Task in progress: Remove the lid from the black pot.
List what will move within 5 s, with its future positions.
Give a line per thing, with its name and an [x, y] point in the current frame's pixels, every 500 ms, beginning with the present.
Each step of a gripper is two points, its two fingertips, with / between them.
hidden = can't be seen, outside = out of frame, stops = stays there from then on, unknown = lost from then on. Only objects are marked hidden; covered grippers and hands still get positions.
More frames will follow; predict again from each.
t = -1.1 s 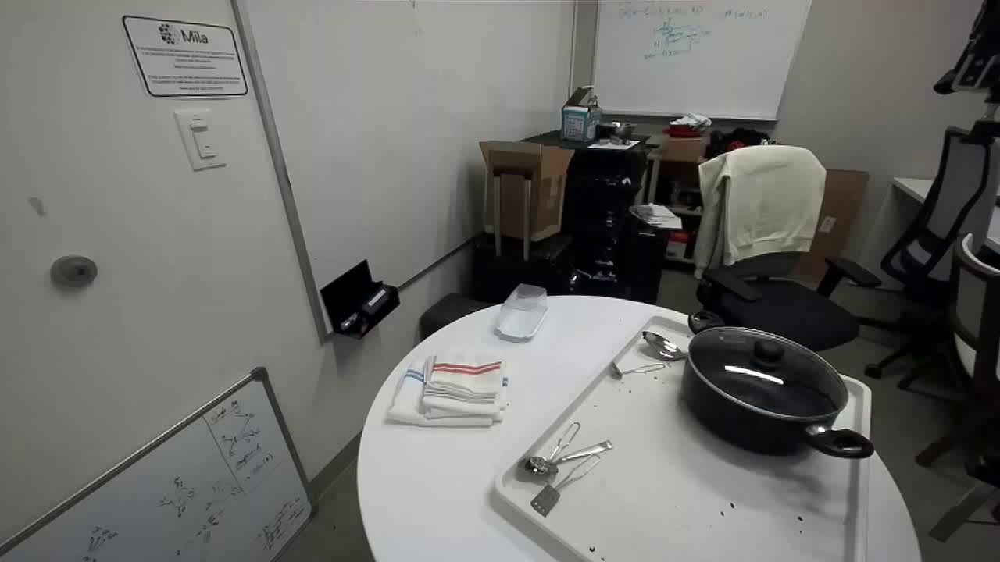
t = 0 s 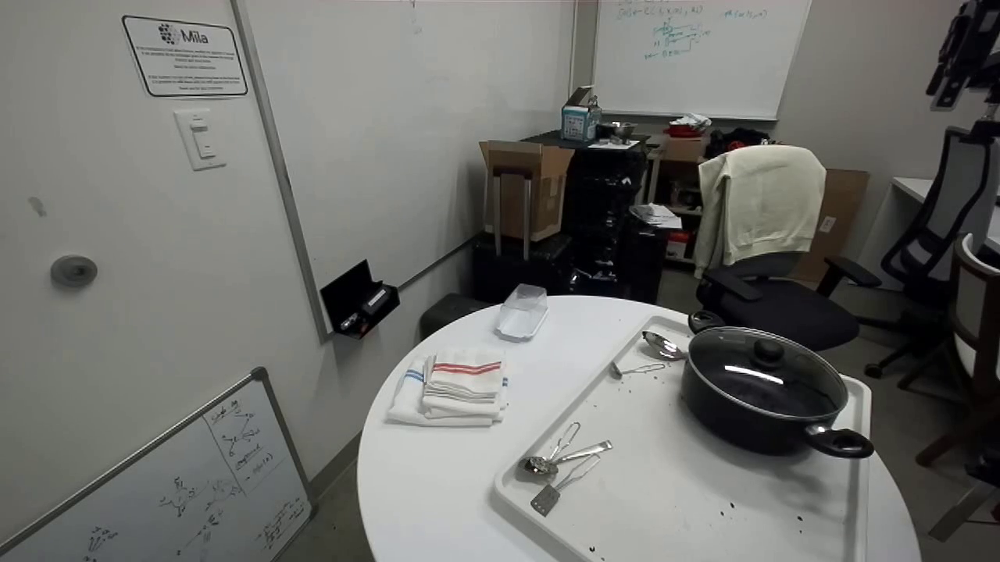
gripper: [935, 95]/[938, 112] [878, 147]/[890, 162] [835, 207]/[851, 225] [799, 253]/[813, 276] [775, 276]/[791, 304] [768, 297]/[785, 326] [774, 318]/[795, 347] [771, 327]/[793, 357] [764, 326]/[785, 355] [761, 329]/[781, 358] [764, 339]/[775, 357]

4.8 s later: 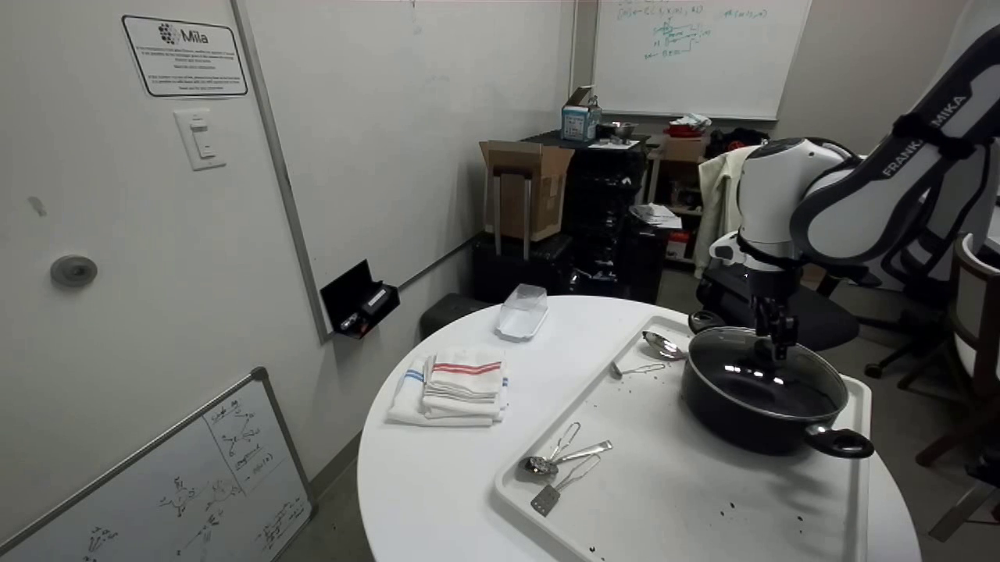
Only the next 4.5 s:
glass lid with black knob: [767, 373] [767, 372] [766, 360] [763, 348] [752, 355] [729, 392] [714, 434] [702, 472] [702, 488] [705, 493]
gripper: [762, 334]/[778, 358] [764, 340]/[774, 356] [764, 338]/[775, 354] [762, 317]/[773, 333] [746, 320]/[762, 337] [718, 353]/[741, 374] [701, 402]/[727, 426] [687, 428]/[712, 451] [688, 448]/[713, 470] [687, 438]/[727, 471]

